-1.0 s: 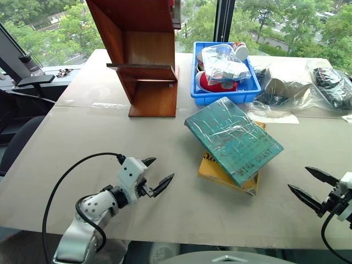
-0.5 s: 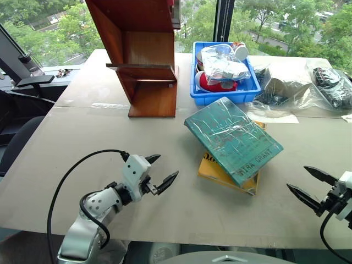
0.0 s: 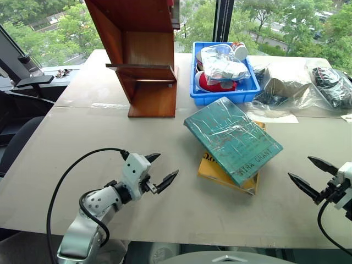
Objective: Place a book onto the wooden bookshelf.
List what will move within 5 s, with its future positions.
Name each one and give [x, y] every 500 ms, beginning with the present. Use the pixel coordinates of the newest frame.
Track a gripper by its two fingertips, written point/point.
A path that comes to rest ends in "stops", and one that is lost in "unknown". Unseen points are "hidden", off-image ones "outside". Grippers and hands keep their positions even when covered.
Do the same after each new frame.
teal plastic-wrapped book: [233, 139] [233, 139] [231, 139] [216, 138] [218, 138] [219, 138] [222, 136] [238, 67] [219, 29] [154, 51] [150, 56]
left gripper: [161, 153]/[179, 170] [166, 127]/[174, 154] [162, 120]/[164, 150] [162, 121]/[164, 151] [172, 138]/[182, 151] [193, 144]/[198, 142] [201, 143]/[204, 139] [211, 96]/[215, 91] [177, 42]/[179, 36] [134, 50]/[135, 45] [120, 48]/[123, 43]
right gripper: [288, 173]/[307, 157] [294, 131]/[307, 127] [272, 141]/[273, 138] [254, 161]/[255, 156] [279, 161]/[287, 147] [283, 163]/[293, 141] [289, 170]/[297, 144] [306, 146]/[317, 123] [318, 102]/[327, 81] [309, 78]/[312, 63] [304, 75]/[309, 61]

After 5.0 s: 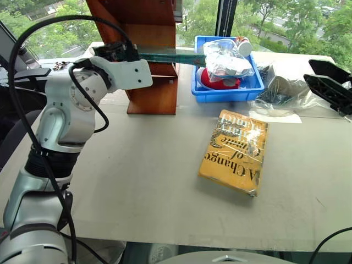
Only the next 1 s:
left gripper: [120, 48]/[123, 43] [112, 65]/[131, 74] [124, 114]/[152, 129]
right gripper: [304, 75]/[309, 61] [305, 114]/[316, 100] [300, 157]/[318, 141]

